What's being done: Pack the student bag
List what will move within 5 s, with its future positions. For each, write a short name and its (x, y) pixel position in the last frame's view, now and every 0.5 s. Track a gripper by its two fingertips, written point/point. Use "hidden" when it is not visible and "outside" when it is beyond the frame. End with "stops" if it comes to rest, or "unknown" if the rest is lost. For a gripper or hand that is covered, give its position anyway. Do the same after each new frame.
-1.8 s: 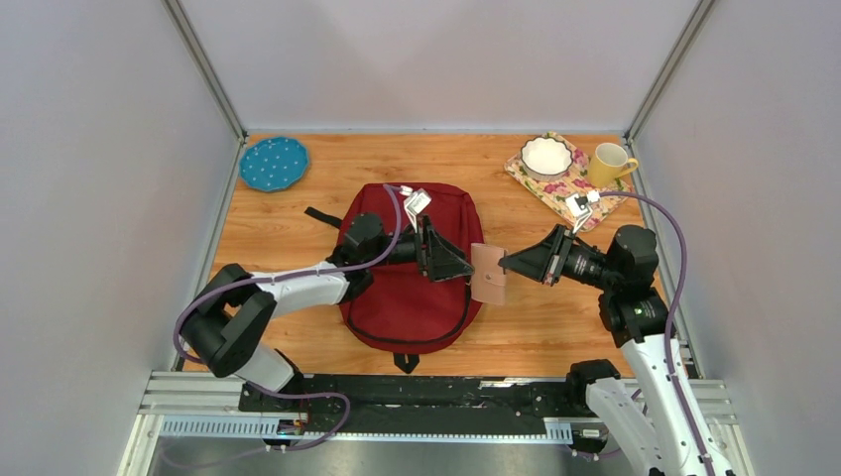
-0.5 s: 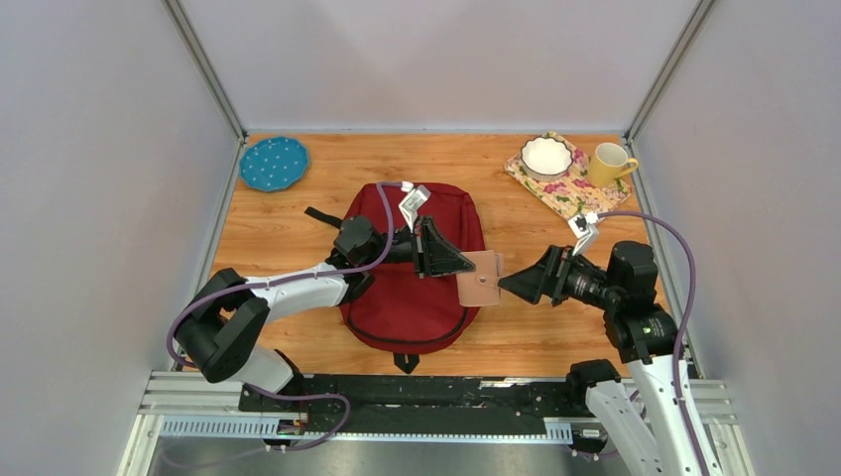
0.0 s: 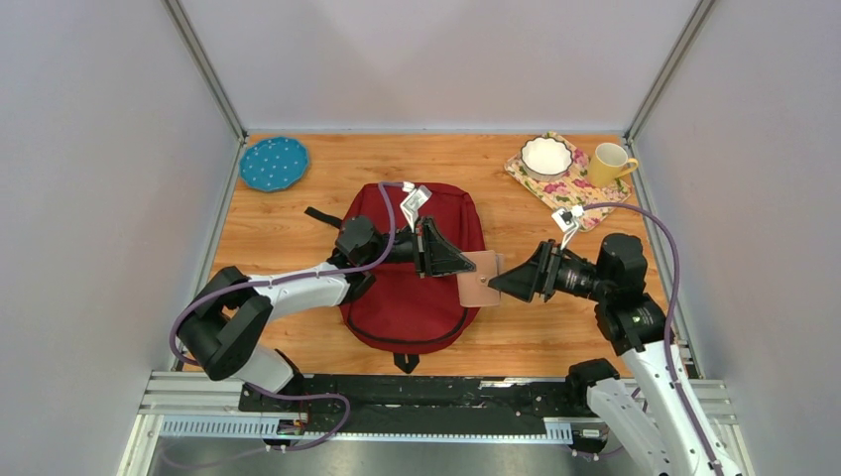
tan leather wallet: (480, 279) (482, 279) (494, 289) (495, 290) (494, 291) (493, 292) (493, 292) (493, 291) (480, 279) (461, 259) (442, 251)
robot's left gripper: (476, 265)/(476, 265) (474, 260)/(474, 271) (414, 197)/(434, 211) (383, 216)/(397, 236) (384, 237)/(395, 258) (385, 248)/(396, 272) (388, 227)/(406, 248) (401, 235)/(401, 235) (411, 241)/(411, 241) (419, 248)/(419, 248) (419, 248)/(419, 248)
robot's right gripper: (489, 281)/(499, 276) (488, 283)/(488, 282) (498, 293)/(499, 293) (500, 295)/(501, 295) (500, 296)/(500, 296) (498, 296)/(498, 296) (498, 296)/(499, 296) (498, 295)/(499, 295) (482, 288)/(483, 288) (461, 258)/(462, 257) (445, 248)/(446, 247)

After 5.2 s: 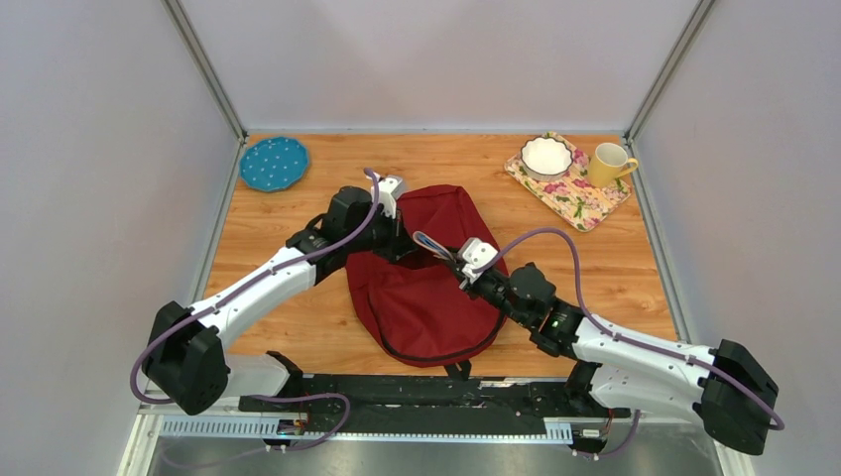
tan leather wallet: (434, 247) (426, 265) (428, 281) (430, 296) (422, 279) (426, 254) (419, 249) (409, 249) (408, 250) (409, 254) hidden
robot's left gripper: (416, 244)/(416, 244) (414, 241)/(414, 241) (412, 240)/(412, 240) (412, 240)/(412, 240) (413, 243)/(413, 243) (414, 243)/(414, 243) (413, 241)/(413, 241) (409, 238)/(409, 238) (407, 240)/(407, 240) (406, 246)/(406, 246) (403, 256)/(408, 257)
robot's right gripper: (444, 258)/(445, 257) (439, 275)/(440, 273) (455, 248)/(457, 247) (439, 295)/(440, 296) (424, 281)/(424, 282) (433, 252)/(433, 253) (426, 230)/(426, 231) (401, 236)/(405, 241) (402, 243)/(414, 252) (394, 245)/(398, 248) (415, 261)/(429, 266)

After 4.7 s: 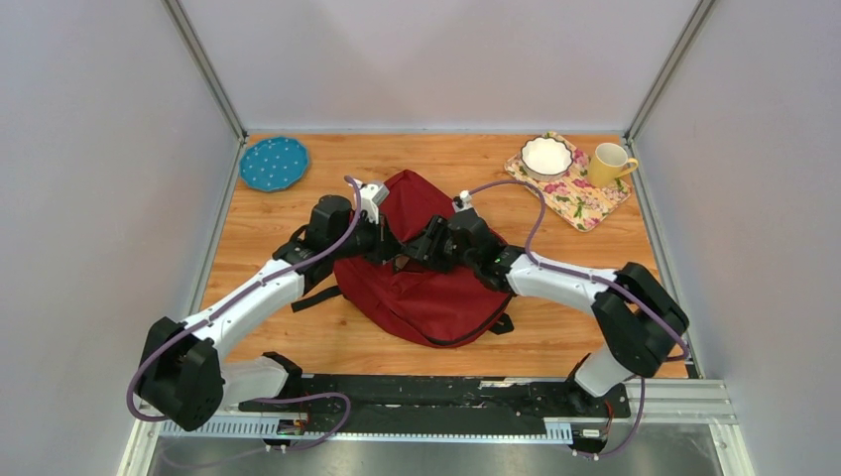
robot's left gripper: (405, 249)/(405, 249) (402, 264)/(411, 268) (404, 277)/(413, 282) (394, 287)/(404, 291) (350, 271)/(369, 274) (373, 269)/(392, 276) (405, 237)/(423, 248) (405, 240)/(422, 248) (412, 246)/(426, 254) (416, 248)/(424, 253) (419, 232)/(432, 240)
robot's right gripper: (403, 249)/(415, 256) (424, 275)/(431, 277) (419, 299)/(419, 299) (416, 303)/(418, 303) (394, 305)/(398, 304) (449, 239)/(469, 241) (436, 261)/(456, 266) (436, 262)/(444, 265) (439, 267)/(439, 267) (441, 262)/(441, 262) (445, 271)/(445, 271)

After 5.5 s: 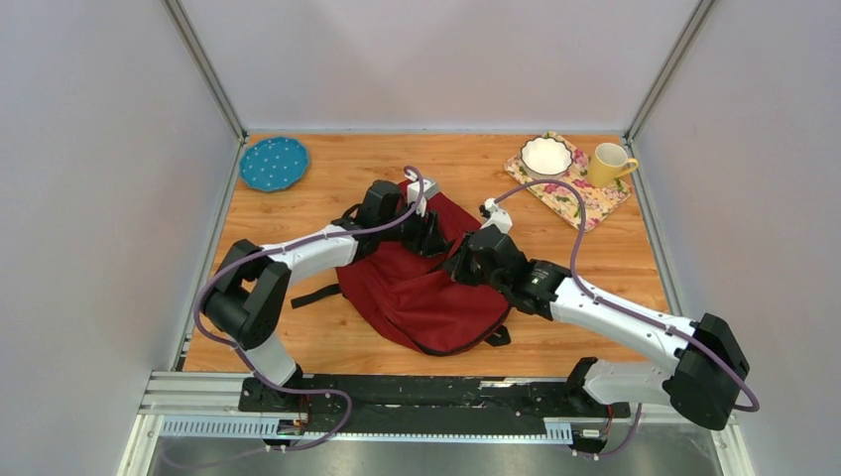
robot's left gripper: (440, 244)/(449, 250) (408, 254)/(420, 260) (362, 279)/(379, 284) (379, 289)/(393, 290) (385, 293)/(397, 295) (388, 307)/(398, 310) stops
robot's right gripper: (444, 265)/(444, 265) (438, 258)/(438, 258) (433, 270)/(454, 271) (409, 268)/(428, 263) (404, 264)/(418, 257) (415, 294)/(428, 286) (406, 293)/(421, 286) (407, 279)/(420, 281) (408, 282)/(425, 283) (406, 272)/(421, 271) (400, 271)/(413, 269)

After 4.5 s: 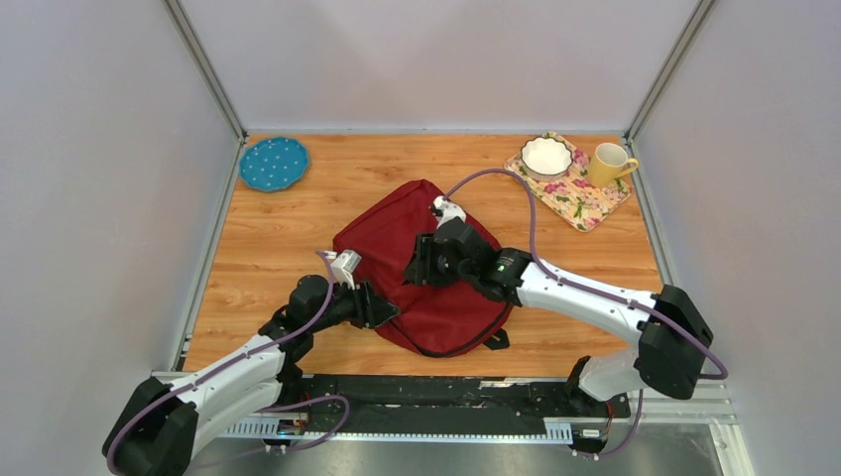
robot's left gripper: (389, 306)/(398, 309) (389, 305)/(398, 308) (389, 305)/(398, 308) (389, 305)/(398, 308) (389, 305)/(398, 308) (389, 305)/(399, 308) (389, 304)/(399, 307) (388, 302)/(399, 305) (381, 294)/(396, 297) (393, 296)/(393, 296) (388, 294)/(388, 294)
robot's right gripper: (406, 272)/(421, 271) (400, 271)/(414, 269) (400, 275)/(411, 273) (403, 278)/(413, 276) (400, 283)/(406, 282) (394, 283)/(405, 282) (393, 286)/(401, 284) (397, 283)/(397, 283) (398, 275)/(398, 275) (397, 279)/(397, 279) (409, 267)/(409, 267)

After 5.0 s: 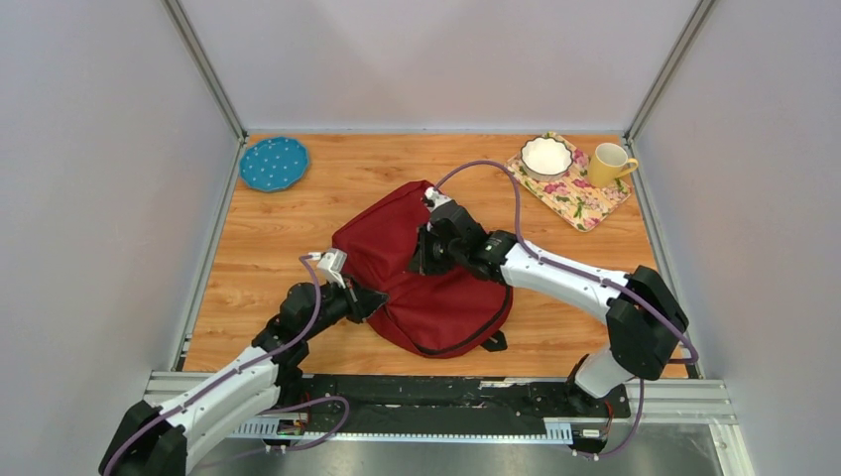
red backpack: (423, 270) (421, 272) (420, 273) (417, 274) (415, 275) (415, 276) (419, 280) (434, 276) (449, 273) (446, 265) (438, 260)
robot's left gripper: (387, 294)/(387, 294) (377, 297)/(377, 297) (376, 298)/(376, 298) (370, 296)/(370, 296) (368, 296)/(369, 296) (340, 292)/(364, 294) (353, 318)/(375, 317) (387, 265)/(406, 264) (365, 280)/(385, 283) (376, 295)/(392, 297) (362, 297)/(382, 299)
robot's right gripper: (411, 265)/(411, 265) (431, 258)/(431, 258) (440, 257)/(440, 257) (459, 248)/(459, 248) (466, 246)/(475, 248) (474, 251)/(502, 258) (488, 308)/(488, 308) (479, 320)/(481, 321) (509, 264)/(537, 281) (488, 272)/(515, 285) (491, 249)/(522, 258)

